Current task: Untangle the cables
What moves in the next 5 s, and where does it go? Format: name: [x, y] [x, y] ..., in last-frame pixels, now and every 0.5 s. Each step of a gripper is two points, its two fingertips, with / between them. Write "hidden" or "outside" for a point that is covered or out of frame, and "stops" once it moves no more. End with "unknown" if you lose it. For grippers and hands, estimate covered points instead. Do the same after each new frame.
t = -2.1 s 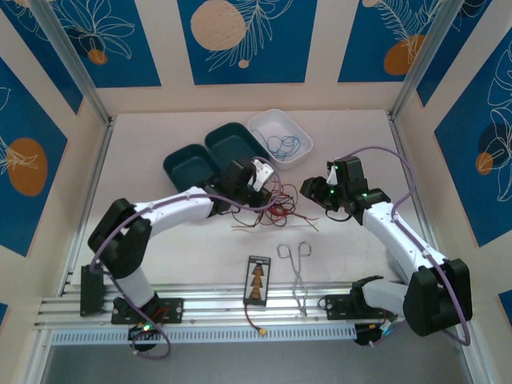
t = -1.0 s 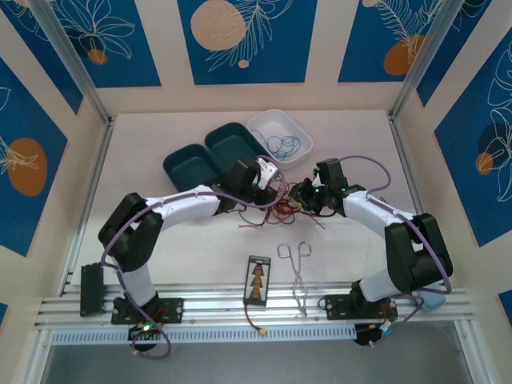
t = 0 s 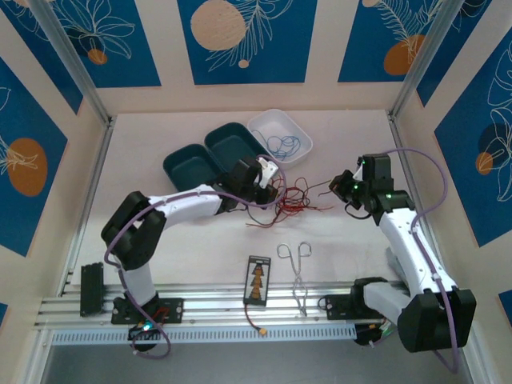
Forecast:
short black cable: [305, 193] [315, 184] [330, 160] [341, 140] [299, 138] [258, 137] [235, 143] [239, 158] stops
robot's left gripper: [276, 193]/[276, 193] [275, 196]/[275, 196] [275, 197]/[276, 197] [267, 188]/[281, 195] [209, 174]/[239, 181] [166, 184]/[197, 180] [162, 189]/[192, 183] [166, 190]/[196, 185] [170, 189]/[199, 185] [174, 190]/[202, 185] [206, 195]/[229, 192]
robot's right gripper: [334, 185]/[334, 185] [342, 173]/[342, 173] [351, 139]/[351, 139] [345, 115]/[345, 115] [287, 93]/[287, 93] [234, 99]/[235, 99] [231, 126]/[231, 126] [242, 151]/[242, 151] [246, 160]/[251, 159] [250, 145]/[261, 143] [282, 180]/[302, 180]

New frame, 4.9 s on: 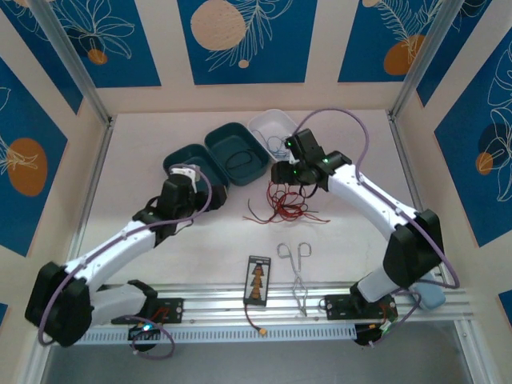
long black cable: [276, 209] [276, 209] [276, 209] [276, 209] [278, 209] [280, 208] [278, 207] [271, 209] [264, 212] [264, 209] [266, 206]
tangle of red and black cables: [287, 203] [287, 203] [287, 203] [287, 203] [287, 204] [288, 204] [286, 205] [278, 209] [270, 213] [276, 211] [285, 208]
robot's left gripper: [197, 193]/[221, 190] [243, 194]/[259, 194] [248, 196]/[260, 197] [251, 200]/[255, 200] [252, 200]/[252, 200] [255, 194]/[255, 194] [250, 181]/[250, 181] [229, 170]/[229, 170] [232, 175]/[232, 175] [237, 171]/[237, 171] [230, 170]/[230, 170]
robot's right gripper: [278, 175]/[294, 174] [297, 185]/[326, 189] [309, 185]/[337, 193] [303, 183]/[330, 191] [290, 183]/[313, 188] [274, 189]/[296, 192] [297, 197]/[308, 200] [313, 197]/[320, 199] [280, 192]/[298, 194] [264, 216]/[285, 213] [279, 211]/[293, 209]

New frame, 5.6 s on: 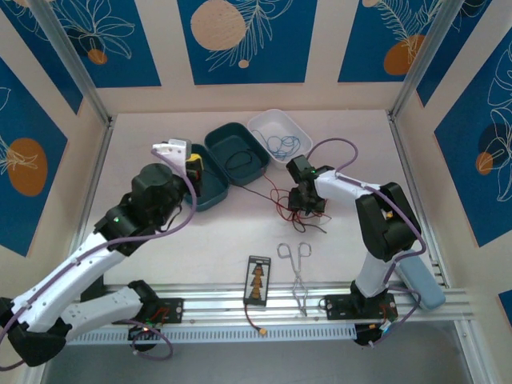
long black cable: [269, 202] [259, 192] [232, 182] [181, 172] [177, 158] [204, 140] [214, 138] [212, 120] [211, 100] [222, 93] [245, 129]
tangle of red and black cables: [296, 205] [302, 205] [307, 204] stops
robot's left gripper: [197, 157]/[197, 157] [171, 141]/[171, 141] [154, 126]/[154, 126] [120, 109]/[120, 109] [101, 94]/[101, 94] [136, 59]/[136, 59] [173, 27]/[173, 27] outside outside outside [206, 51]/[206, 51]
robot's right gripper: [298, 206]/[316, 207] [304, 205]/[322, 207] [317, 201]/[335, 205] [322, 200]/[340, 206] [321, 200]/[339, 206] [319, 195]/[339, 202] [318, 192]/[340, 200] [315, 189]/[339, 197] [314, 191]/[337, 198] stops

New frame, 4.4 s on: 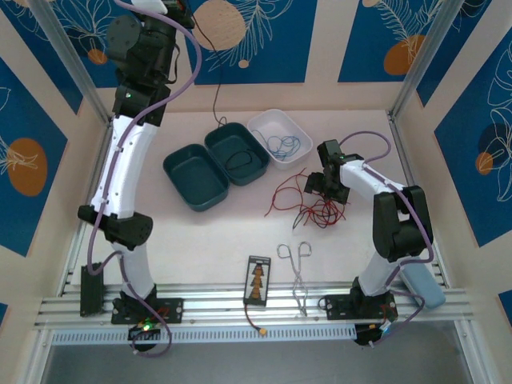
long black cable: [215, 84] [247, 128] [238, 135] [231, 136] [228, 126] [239, 152] [241, 133] [240, 134] [240, 144] [242, 154] [242, 156]
robot's left gripper: outside [204, 37]/[204, 37] [196, 62]/[196, 62] [191, 49]/[191, 49] [192, 25]/[192, 25] [214, 72]/[214, 72] [225, 36]/[225, 36] [223, 27]/[223, 27] [230, 59]/[230, 59] [244, 101]/[244, 101] [240, 118]/[240, 118]
robot's right gripper: [313, 192]/[336, 199] [311, 190]/[334, 197] [310, 190]/[333, 196] [307, 187]/[330, 192] [303, 190]/[326, 195] [302, 189]/[325, 194] stops

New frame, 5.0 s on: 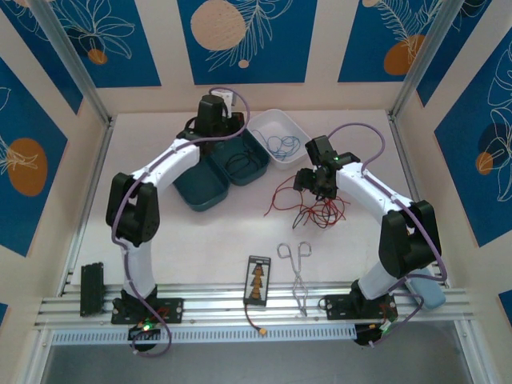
robot's left gripper: [240, 118]/[240, 118] [241, 134]/[241, 134] [237, 142]/[238, 142] [230, 141]/[244, 144] [220, 121]/[245, 126] [223, 124]/[243, 126] [223, 123]/[240, 121] [205, 104]/[219, 97] [213, 117]/[225, 108] [217, 118]/[227, 110] [223, 115]/[224, 114]
robot's right gripper: [302, 187]/[323, 192] [300, 189]/[322, 194] [299, 192]/[320, 197] [298, 191]/[320, 196] [298, 191]/[319, 195] [294, 182]/[315, 186] [294, 183]/[315, 187] [295, 186]/[316, 189] [293, 189]/[314, 193] stops

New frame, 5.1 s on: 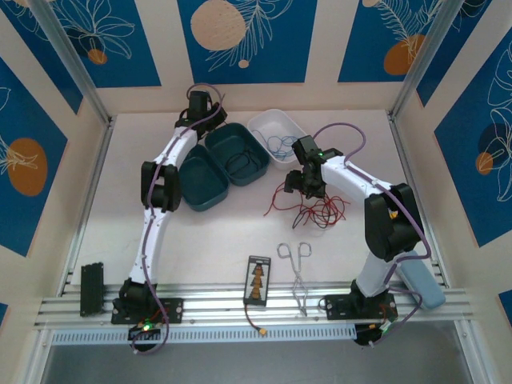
robot's left gripper: [223, 114]/[223, 114] [223, 109]/[223, 109] [231, 120]/[231, 120] [240, 152]/[240, 152] [237, 157]/[237, 157] [231, 155]/[238, 156] [222, 145]/[239, 149] [222, 133]/[240, 135] [198, 145]/[226, 145] [139, 168]/[169, 159] [125, 176]/[156, 165]
robot's right gripper: [292, 190]/[313, 193] [292, 191]/[312, 194] [293, 184]/[313, 188] [292, 180]/[310, 184] [292, 180]/[309, 183] [290, 180]/[308, 183] [291, 181]/[308, 184] [291, 183]/[308, 186] [267, 157]/[282, 154] [243, 145]/[253, 138] [238, 150]/[244, 141]

